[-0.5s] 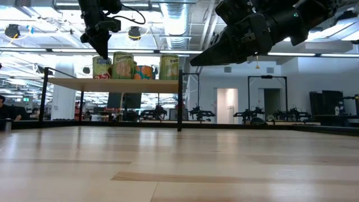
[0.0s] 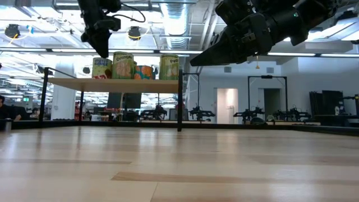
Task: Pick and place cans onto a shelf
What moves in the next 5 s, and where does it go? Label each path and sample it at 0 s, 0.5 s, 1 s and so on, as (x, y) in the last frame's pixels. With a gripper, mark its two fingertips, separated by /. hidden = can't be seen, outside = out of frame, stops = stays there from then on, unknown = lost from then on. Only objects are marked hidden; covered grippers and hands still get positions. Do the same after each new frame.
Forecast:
robot's left gripper: (105, 59)/(107, 58) (100, 54)/(100, 54) (104, 60)/(104, 60) (106, 60)/(106, 60) (108, 60)/(108, 60) (104, 37)/(104, 37) (101, 25)/(101, 25) (109, 26)/(109, 26) (107, 31)/(107, 31) (98, 38)/(98, 38) (97, 42)/(97, 42)
robot's right gripper: (191, 63)/(191, 63) (191, 63)/(191, 63) (191, 62)/(191, 62) (191, 62)/(191, 62) (192, 62)/(191, 62) (193, 46)/(193, 46) (225, 42)/(225, 42) (245, 51)/(245, 51) (257, 57)/(257, 58) (258, 56)/(258, 56) (262, 44)/(262, 44)

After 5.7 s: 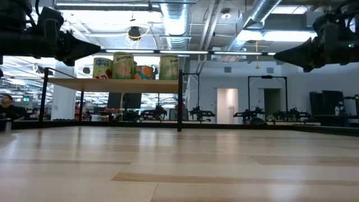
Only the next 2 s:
robot's left gripper: (101, 50)/(101, 50) (101, 60)/(101, 60) stops

